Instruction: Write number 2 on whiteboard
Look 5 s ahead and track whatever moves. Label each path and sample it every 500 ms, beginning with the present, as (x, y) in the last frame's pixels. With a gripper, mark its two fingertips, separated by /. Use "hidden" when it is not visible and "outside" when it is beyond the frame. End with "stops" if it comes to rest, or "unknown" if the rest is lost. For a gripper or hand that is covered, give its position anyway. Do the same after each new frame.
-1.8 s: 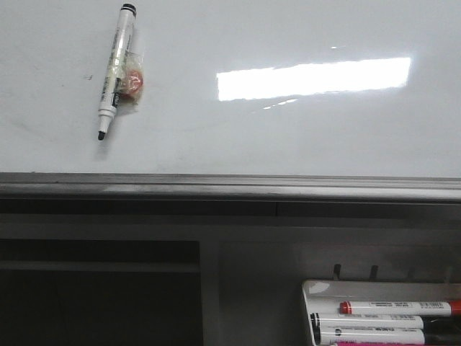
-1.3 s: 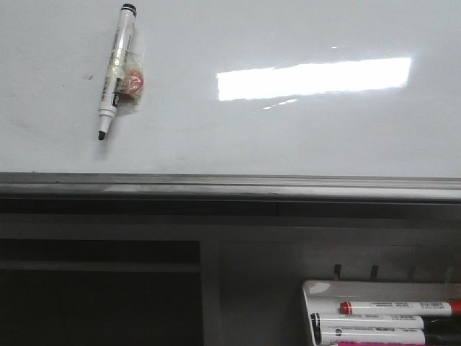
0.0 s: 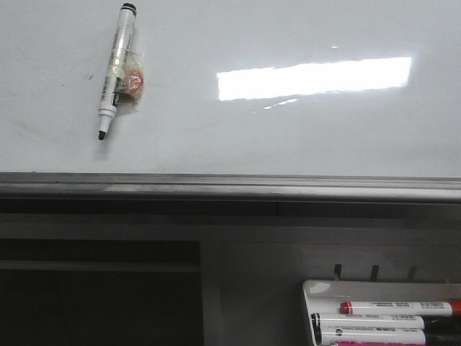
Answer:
black-tipped marker with taped red magnet: (117, 71) (117, 71) (117, 71) (118, 70) (139, 20) (154, 10) (166, 15) (178, 17) (188, 10) (198, 3) (254, 4)
left gripper: outside (58, 30)/(19, 45) (114, 99)/(83, 106) (123, 115)/(98, 116) (137, 76)/(109, 72) (144, 76)/(114, 69) (148, 88)/(117, 79) (151, 97)/(119, 86) outside outside outside

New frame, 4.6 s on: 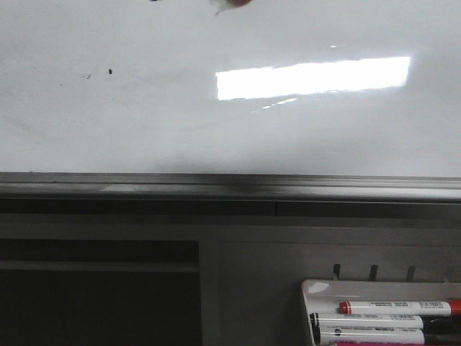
black-tipped marker with taped red magnet: (230, 0) (261, 5) (261, 41) (273, 40) (327, 50) (260, 116) (307, 66) (354, 16) hidden hidden hidden
right gripper: outside outside (251, 30)/(264, 37) (264, 32)/(277, 39) (320, 39)/(332, 46) (248, 107)/(261, 113) outside outside outside outside outside

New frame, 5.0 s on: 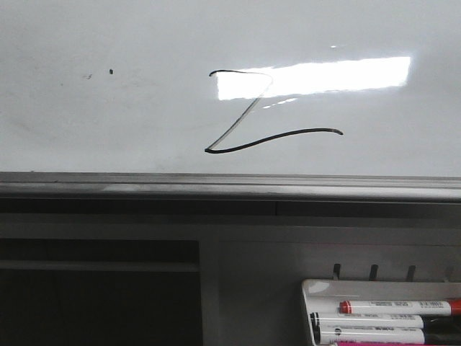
black-tipped marker with taped red magnet: hidden hidden hidden hidden (130, 42) (140, 63) (140, 63) (140, 63) (129, 68) (120, 73) (117, 77)
left gripper: outside outside outside outside (128, 59)/(102, 66) (141, 79)/(117, 85) (142, 79)/(117, 86) (142, 79)/(117, 86) (141, 93)/(115, 99) (144, 103)/(112, 110) (154, 100)/(109, 111)

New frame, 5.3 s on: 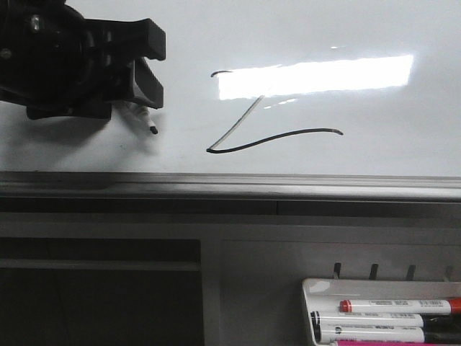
left gripper: (160, 99)/(108, 112) (156, 88)/(93, 107) (135, 4)/(71, 31) outside outside outside outside outside outside outside outside

